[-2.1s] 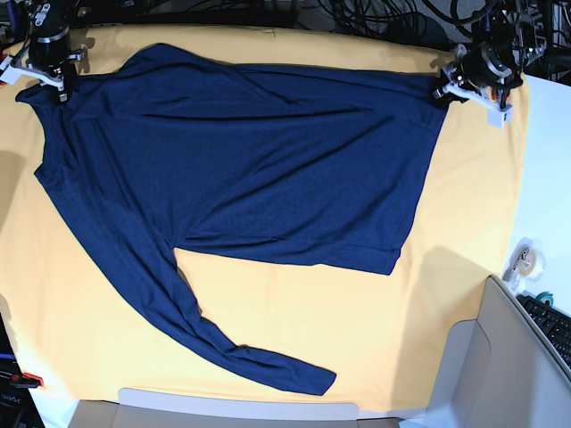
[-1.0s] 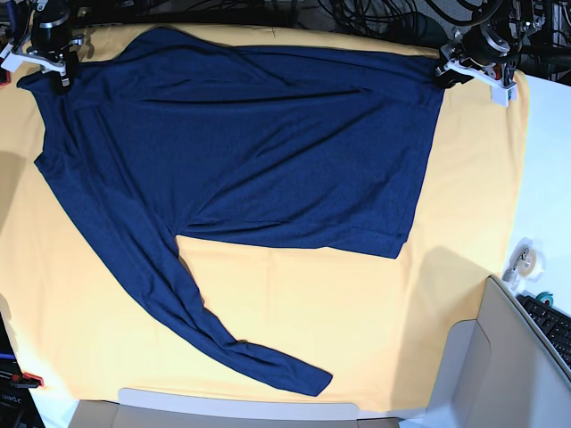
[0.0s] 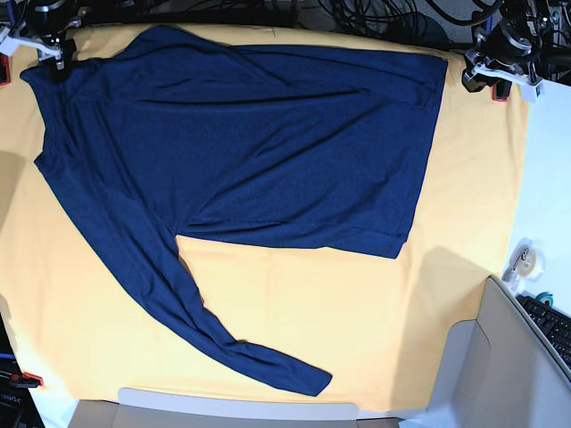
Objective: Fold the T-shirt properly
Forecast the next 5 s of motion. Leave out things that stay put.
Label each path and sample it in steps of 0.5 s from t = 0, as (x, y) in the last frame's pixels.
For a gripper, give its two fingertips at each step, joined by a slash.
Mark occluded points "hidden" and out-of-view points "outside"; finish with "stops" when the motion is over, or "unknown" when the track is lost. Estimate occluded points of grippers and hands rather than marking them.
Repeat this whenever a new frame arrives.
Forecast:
robot's right gripper: (71, 65)/(69, 54) (65, 44)/(64, 33) (70, 50)/(68, 38) (84, 53)/(80, 41) (90, 60)/(84, 47) (118, 66)/(108, 57) (149, 52)/(137, 44) (146, 49)/(140, 44) (163, 97)/(161, 95) (149, 120)/(147, 119) (131, 106)/(129, 104)

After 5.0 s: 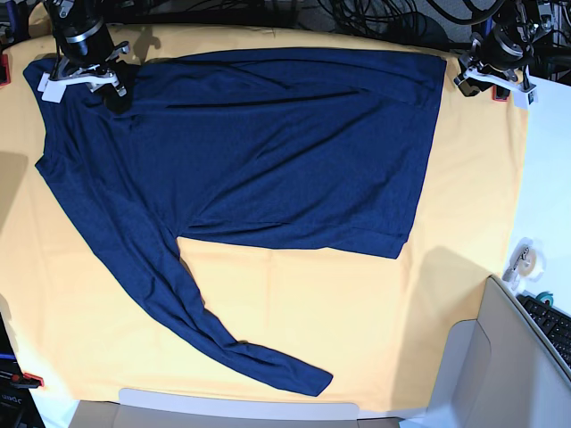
robot's left gripper: (470, 81)/(459, 87) (466, 84)/(455, 88) (467, 84)/(456, 89) (469, 92)/(458, 97) (485, 109)/(473, 113) (490, 155)/(478, 159) (466, 191)/(456, 196) (461, 188)/(451, 192) stops
robot's right gripper: (131, 106)/(129, 104) (138, 110)/(126, 93) (127, 144)/(112, 125) (111, 168)/(93, 150) (71, 139)/(57, 118) (53, 216)/(34, 196) (73, 244)/(46, 233) (115, 223)/(81, 232) (93, 204)/(65, 198) (96, 217)/(70, 210) (97, 224)/(74, 214)

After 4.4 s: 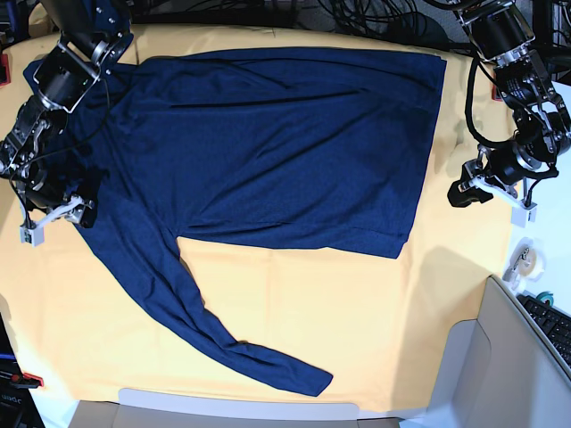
robot's left gripper: (460, 191)/(450, 195) (460, 191)/(450, 195) (460, 191)/(450, 195) (463, 195)/(453, 199) (462, 190)/(452, 194) (456, 199)/(445, 207) (445, 219)/(435, 229) (416, 220)/(405, 230) (399, 229)/(387, 238) (387, 236)/(377, 243) (378, 239)/(376, 239)
robot's right gripper: (96, 211)/(69, 205) (96, 224)/(72, 214) (109, 220)/(84, 213) (125, 213)/(97, 209) (112, 207)/(111, 207) stops

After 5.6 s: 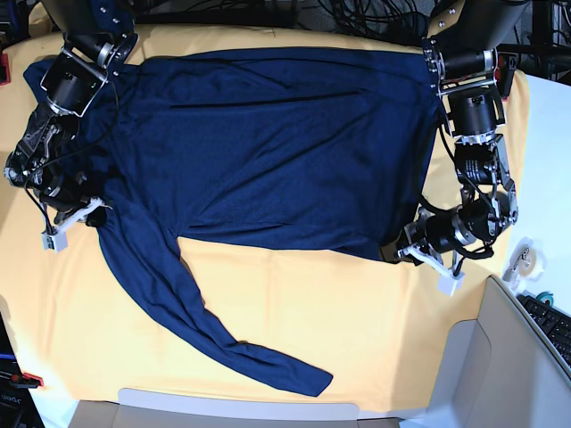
navy long-sleeved T-shirt: (229, 170) (230, 165) (230, 161) (230, 156) (229, 154) (228, 153) stops
robot's left gripper: (380, 249)/(379, 249) (383, 237)/(382, 237) (412, 227)/(411, 228) (415, 195)/(414, 195) (412, 160)/(411, 160) (411, 146)/(409, 146) (410, 134)/(409, 134) (412, 125)/(409, 125) (417, 125)/(405, 126) (434, 127)/(420, 130) (446, 128)/(431, 132)
robot's right gripper: (109, 206)/(107, 206) (83, 181)/(82, 181) (68, 174)/(67, 174) (69, 158)/(68, 158) (67, 149)/(66, 149) (67, 149)/(66, 149) (67, 149)/(66, 149) (68, 149)/(67, 149) (68, 149)/(67, 149) (79, 148)/(63, 146) (59, 144)/(43, 139)

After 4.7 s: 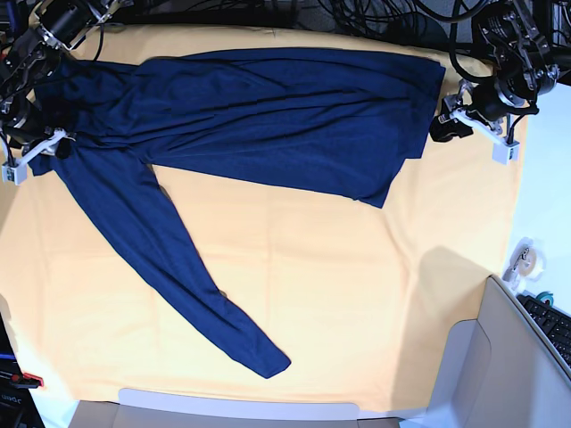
navy long-sleeved T-shirt: (225, 152) (224, 152) (224, 152) (224, 152) (224, 152) (224, 151) (225, 150) (226, 149) (228, 143) (231, 137) (234, 132)
robot's right gripper: (72, 146)/(56, 142) (62, 145)/(47, 140) (46, 165)/(29, 160) (93, 221)/(78, 216) (108, 240)/(95, 234) (126, 247)/(114, 241) (157, 249)/(144, 244) (156, 244)/(155, 244) (151, 229)/(150, 229) (158, 202)/(156, 202) (223, 168)/(221, 169)

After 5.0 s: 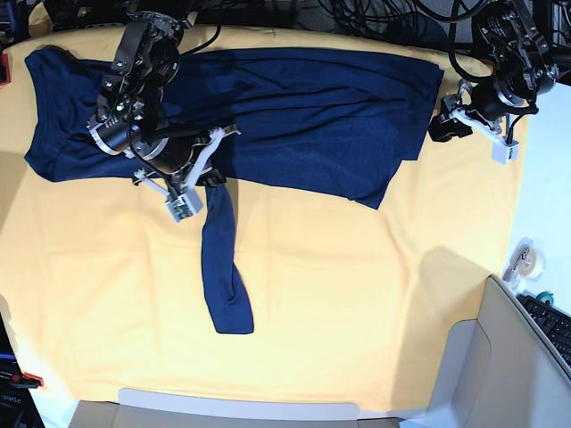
robot's right gripper: (219, 170)/(218, 170) (230, 146)/(229, 147) (244, 161)/(243, 162) (246, 158)/(245, 159) (253, 122)/(252, 123) (258, 122)/(230, 144) (233, 200)/(205, 205) (206, 237)/(188, 232) (178, 265)/(165, 250) (200, 272)/(189, 247) (232, 261)/(219, 238)

